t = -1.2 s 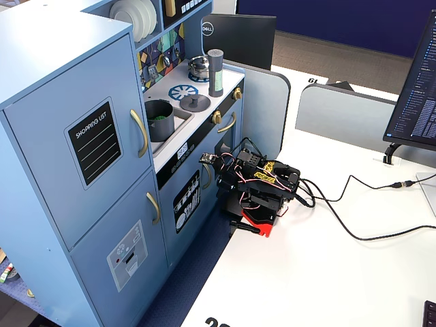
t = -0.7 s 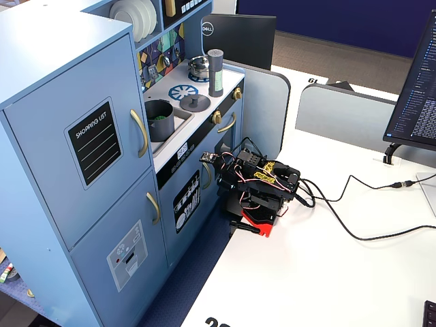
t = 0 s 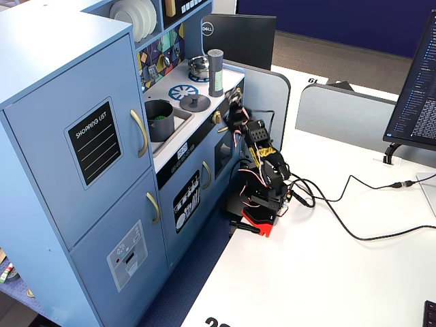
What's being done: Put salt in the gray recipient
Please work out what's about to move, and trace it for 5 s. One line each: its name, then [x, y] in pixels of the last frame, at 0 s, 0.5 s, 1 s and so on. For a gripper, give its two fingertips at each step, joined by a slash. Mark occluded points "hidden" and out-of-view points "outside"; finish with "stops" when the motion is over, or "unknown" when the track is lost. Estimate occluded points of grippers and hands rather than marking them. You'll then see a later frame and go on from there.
gray salt shaker: [215, 73] [215, 73] [215, 73] [211, 69] [204, 63] [187, 65] [161, 76] [149, 82] [147, 84] [157, 79] [174, 69]
black robot gripper: [223, 119]/[230, 118] [216, 92]/[232, 90] [209, 81]/[228, 77] [202, 71]/[220, 68] [194, 58]/[211, 59] [180, 66]/[189, 55] [156, 87]/[162, 64] [144, 96]/[151, 73] [142, 97]/[149, 75] [151, 88]/[160, 72] [166, 73]/[179, 64]

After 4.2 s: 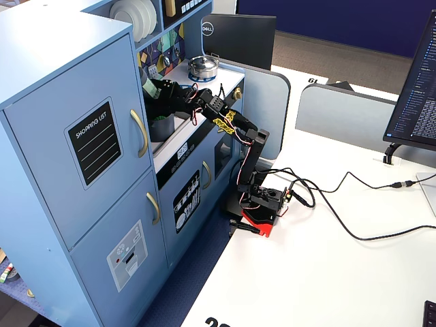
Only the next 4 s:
gray salt shaker: [146, 84] [164, 75] [182, 65] [200, 56] [212, 65] [217, 69] [217, 71] stops
black robot gripper: [142, 97]/[148, 76] [157, 82]/[167, 69] [173, 67]/[187, 61] [188, 51]/[206, 53] [201, 60]/[219, 60] [208, 71]/[226, 70] [212, 84]/[229, 81] [215, 97]/[232, 93] [211, 164]/[222, 164]

